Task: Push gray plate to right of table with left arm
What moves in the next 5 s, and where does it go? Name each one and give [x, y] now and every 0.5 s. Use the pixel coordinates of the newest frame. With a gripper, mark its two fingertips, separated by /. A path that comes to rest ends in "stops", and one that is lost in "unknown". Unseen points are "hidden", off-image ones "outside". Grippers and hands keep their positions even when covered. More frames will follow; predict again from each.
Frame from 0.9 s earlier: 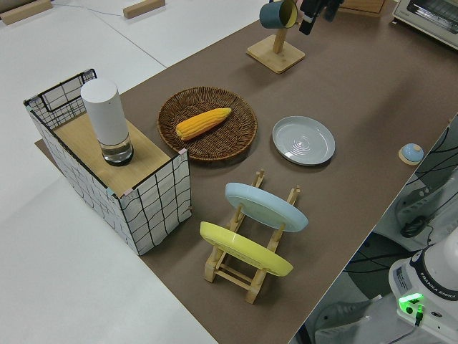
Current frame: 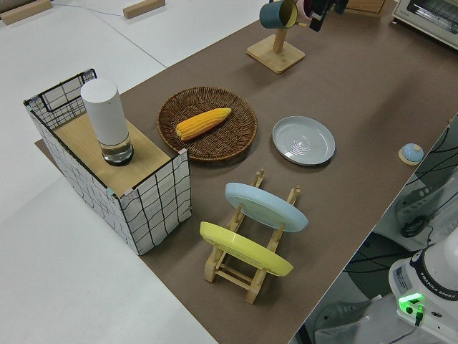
gray plate: [303, 140] [303, 140] [303, 140] [303, 140] [303, 140] [303, 140] [303, 140] [303, 140] [305, 139] [307, 137] [310, 134]
black robot gripper: [314, 29]/[339, 12] [317, 33]/[341, 14] [320, 38]/[343, 19] [323, 45]/[344, 25] [326, 52]/[345, 32] [317, 83]/[335, 63] [304, 112]/[321, 92] [290, 140]/[307, 120] [284, 157]/[299, 139] [289, 154]/[299, 142] [294, 152]/[299, 146]

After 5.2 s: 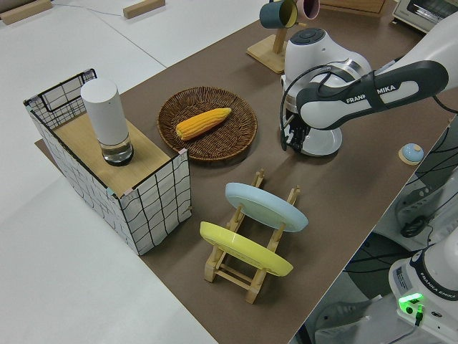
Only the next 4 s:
gray plate: [311, 133] [340, 110] [358, 95] [370, 86] [379, 80] stops
black robot gripper: [296, 151]/[299, 147] [328, 128]/[331, 123] [349, 113]/[352, 108] [364, 104]/[366, 100] [373, 98]/[375, 93] [360, 95]/[367, 84] [347, 91]/[359, 75] [335, 82]/[351, 63] [325, 66]/[341, 47]

